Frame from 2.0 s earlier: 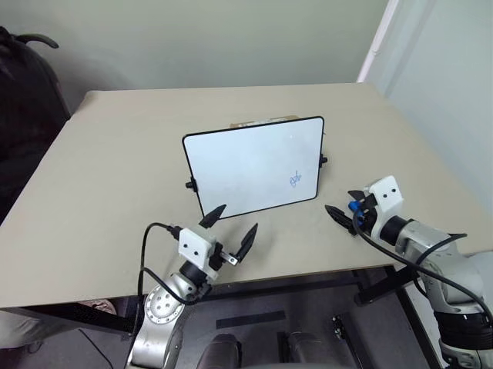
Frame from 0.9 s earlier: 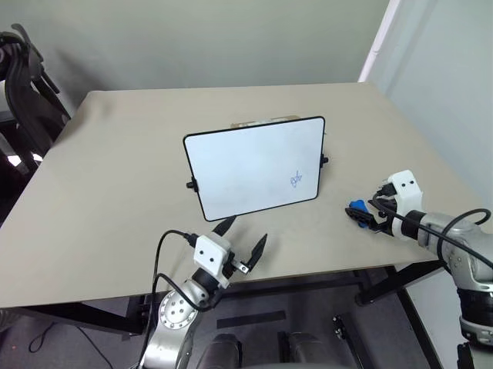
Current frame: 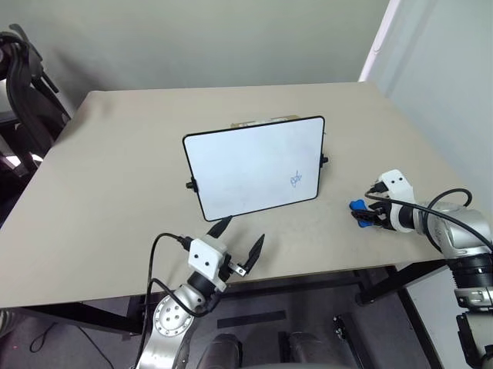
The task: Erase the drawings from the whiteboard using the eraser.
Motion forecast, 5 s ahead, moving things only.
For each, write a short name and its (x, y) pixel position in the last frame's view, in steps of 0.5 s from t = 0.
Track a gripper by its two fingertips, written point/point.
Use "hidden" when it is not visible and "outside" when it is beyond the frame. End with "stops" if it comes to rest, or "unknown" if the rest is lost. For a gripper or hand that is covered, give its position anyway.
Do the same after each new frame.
blue whiteboard eraser: (360, 213) (366, 211) (323, 187) (297, 180) (297, 198) (298, 188) (299, 184) (295, 178) (290, 188) (282, 183) (269, 182)
right gripper: (351, 213)/(367, 206) (360, 211)/(370, 207) (317, 186)/(327, 182) (292, 181)/(301, 177) (293, 199)/(303, 194) (295, 190)/(304, 186) (295, 187)/(304, 182) (292, 181)/(301, 176) (287, 190)/(296, 185) (278, 184)/(288, 180) (265, 184)/(274, 179)

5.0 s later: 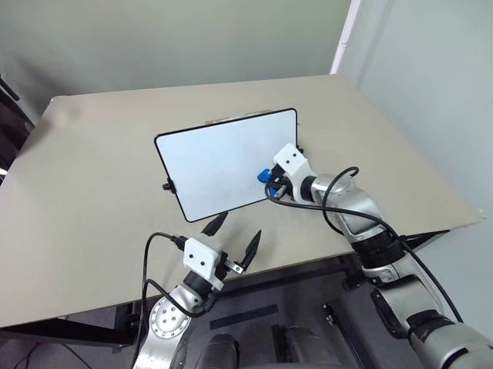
blue whiteboard eraser: (269, 182) (270, 183) (267, 186) (270, 182) (280, 178) (252, 178) (286, 185) (322, 181) (345, 201) (346, 206) (343, 208)
right gripper: (265, 184)/(274, 179) (267, 185)/(276, 180) (263, 188)/(272, 183) (267, 184)/(276, 179) (276, 179)/(285, 175) (248, 179)/(257, 175) (281, 187)/(290, 182) (317, 183)/(327, 178) (340, 201)/(350, 196) (338, 201)/(353, 193) (330, 194)/(351, 180)

